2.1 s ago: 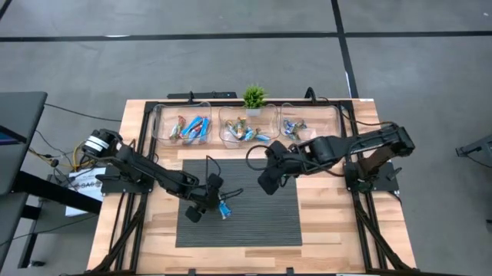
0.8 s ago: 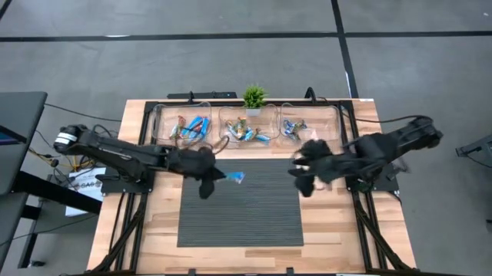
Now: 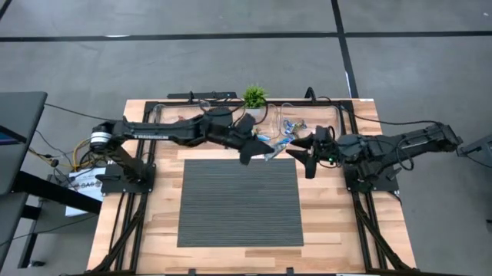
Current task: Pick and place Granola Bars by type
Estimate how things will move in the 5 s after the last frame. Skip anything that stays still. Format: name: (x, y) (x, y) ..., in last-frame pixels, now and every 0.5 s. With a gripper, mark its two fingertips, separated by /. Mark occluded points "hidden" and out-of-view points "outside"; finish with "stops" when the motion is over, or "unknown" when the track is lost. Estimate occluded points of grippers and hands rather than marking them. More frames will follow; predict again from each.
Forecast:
blue-wrapped granola bar: (279, 148) (278, 143) (280, 143) (281, 142) (300, 130) (302, 131) (303, 136) stops
robot's left gripper: (273, 150)/(273, 150) (272, 145)/(272, 145) (275, 147)/(275, 147) (275, 142)/(275, 143) (272, 135)/(275, 139) (272, 134)/(275, 138) (272, 134)/(275, 138) (272, 132)/(274, 138) (259, 144)/(259, 152) (231, 159)/(229, 168) (222, 167)/(219, 176)
robot's right gripper: (287, 150)/(289, 143) (284, 145)/(285, 137) (274, 146)/(273, 138) (275, 140)/(275, 138) (301, 114)/(302, 113) (305, 110)/(308, 109) (301, 114)/(312, 110) (293, 112)/(302, 107) (299, 144)/(303, 133) (310, 162)/(308, 148) (313, 169)/(310, 155)

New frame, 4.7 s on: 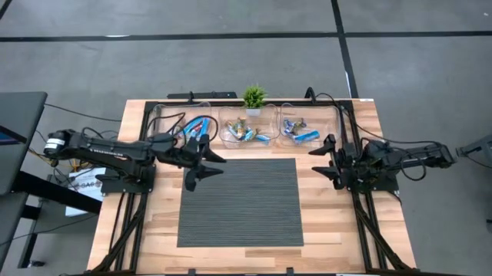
robot's left gripper: (226, 162)/(224, 171) (222, 168)/(219, 177) (223, 170)/(220, 179) (223, 170)/(219, 179) (204, 173)/(200, 181) (195, 176)/(190, 185) (192, 169)/(190, 178) stops

